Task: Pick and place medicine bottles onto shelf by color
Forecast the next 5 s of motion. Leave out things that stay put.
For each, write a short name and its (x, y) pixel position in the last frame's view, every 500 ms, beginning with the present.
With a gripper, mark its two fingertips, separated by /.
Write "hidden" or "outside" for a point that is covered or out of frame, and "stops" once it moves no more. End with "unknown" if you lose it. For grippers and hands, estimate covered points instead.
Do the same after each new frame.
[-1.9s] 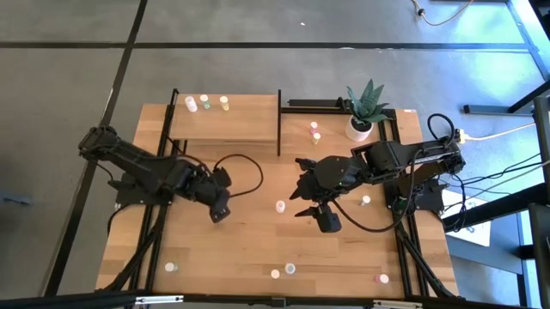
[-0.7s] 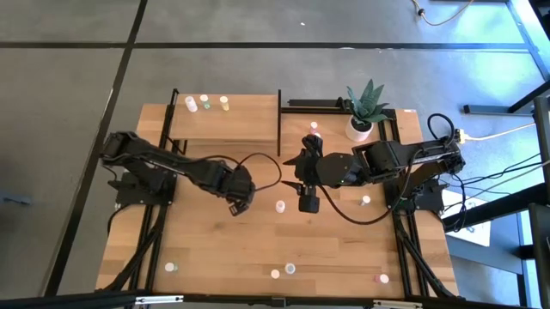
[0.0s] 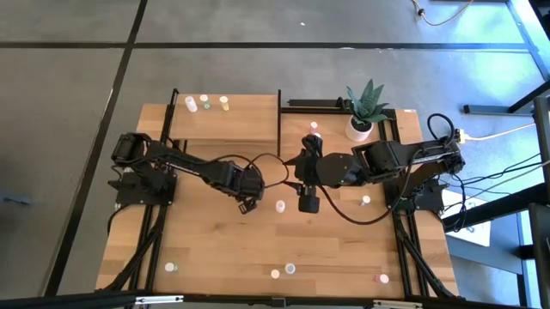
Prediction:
robot's left gripper: (243, 186)/(245, 190) (243, 189)/(246, 194) (242, 187)/(247, 195) (246, 185)/(251, 194) (240, 174)/(246, 184) (229, 186)/(234, 197) (224, 195)/(229, 206) (219, 203)/(223, 215) stops
robot's right gripper: (281, 182)/(283, 165) (281, 182)/(283, 165) (281, 182)/(283, 165) (281, 182)/(283, 165) (281, 182)/(283, 165) (281, 182)/(283, 165) (270, 199)/(270, 182) (252, 201)/(252, 187) (240, 203)/(239, 190) (241, 198)/(241, 186) (243, 200)/(242, 188)

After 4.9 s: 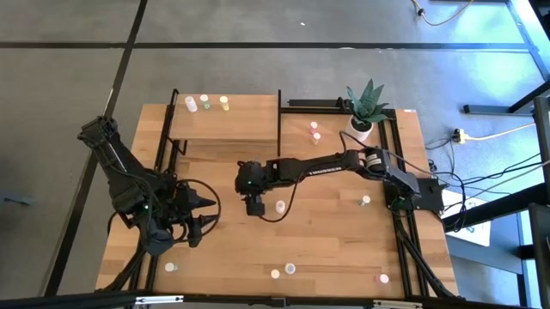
robot's left gripper: (216, 204)/(220, 215) (216, 203)/(220, 215) (216, 204)/(220, 215) (216, 204)/(220, 216) (216, 204)/(220, 216) (215, 204)/(219, 216) (215, 201)/(219, 213) (219, 177)/(226, 187) (220, 165)/(228, 174) stops
robot's right gripper: (242, 200)/(242, 188) (243, 200)/(243, 188) (243, 198)/(243, 190) (243, 197)/(244, 191) (239, 185)/(241, 178) (242, 150)/(245, 144) (254, 112)/(258, 107) (256, 105)/(260, 100) stops

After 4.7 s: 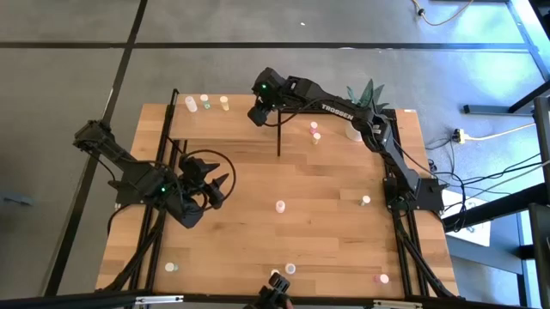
robot's left gripper: (220, 165)/(228, 174) (220, 166)/(228, 175) (220, 166)/(228, 175) (216, 180)/(222, 190) (200, 214)/(203, 226) (182, 237)/(184, 249) (176, 258)/(179, 270) (172, 262)/(174, 275) stops
robot's right gripper: (257, 105)/(262, 100) (255, 104)/(260, 98) (256, 99)/(261, 94) (253, 112)/(256, 102) (252, 160)/(251, 148) (266, 201)/(263, 189) (268, 207)/(264, 195) (267, 211)/(263, 199) stops

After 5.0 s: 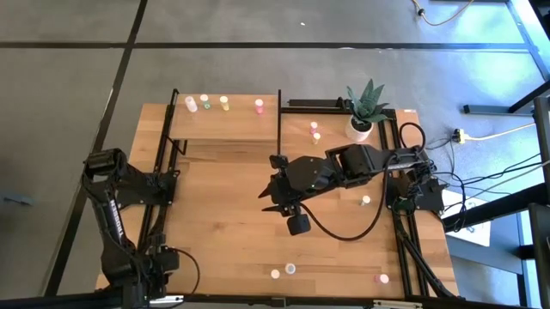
robot's left gripper: (172, 259)/(172, 272) (172, 259)/(172, 272) (172, 259)/(172, 272) (172, 258)/(172, 271) (171, 254)/(171, 267) (172, 256)/(172, 269) (172, 259)/(173, 271) (172, 261)/(172, 268) (172, 260)/(173, 267) (177, 256)/(178, 262) (183, 226)/(185, 232)

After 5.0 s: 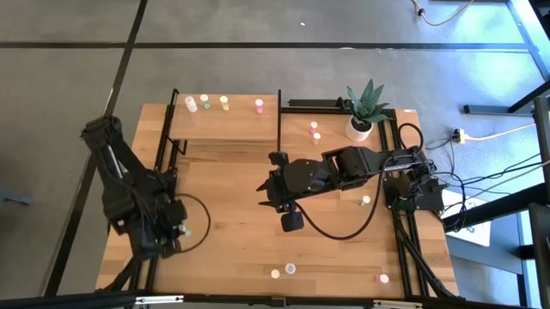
green medicine bottle with white cap: (184, 230) (193, 196) (199, 161) hidden hidden hidden hidden hidden hidden hidden hidden
robot's left gripper: (183, 226)/(185, 232) (188, 191)/(191, 197) (195, 157)/(199, 162) (193, 130)/(198, 134) (201, 122)/(205, 127) (201, 120)/(206, 125) (203, 119)/(207, 123) (202, 114)/(207, 117) stops
robot's right gripper: (259, 204)/(257, 192) (258, 191)/(258, 178) (258, 177)/(260, 165) (258, 175)/(261, 163) (258, 173)/(261, 161) (258, 162)/(262, 151) stops

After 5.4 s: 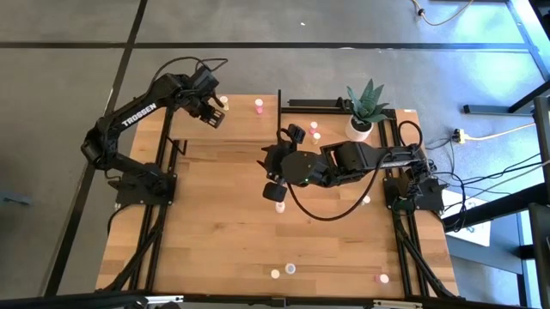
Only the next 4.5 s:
robot's left gripper: (204, 113)/(209, 116) (202, 112)/(207, 115) (202, 112)/(207, 115) (203, 113)/(208, 116) (203, 113)/(208, 116) (203, 113)/(208, 116) (203, 113)/(208, 116) (201, 111)/(209, 116) (200, 108)/(211, 114) (196, 93)/(207, 100)

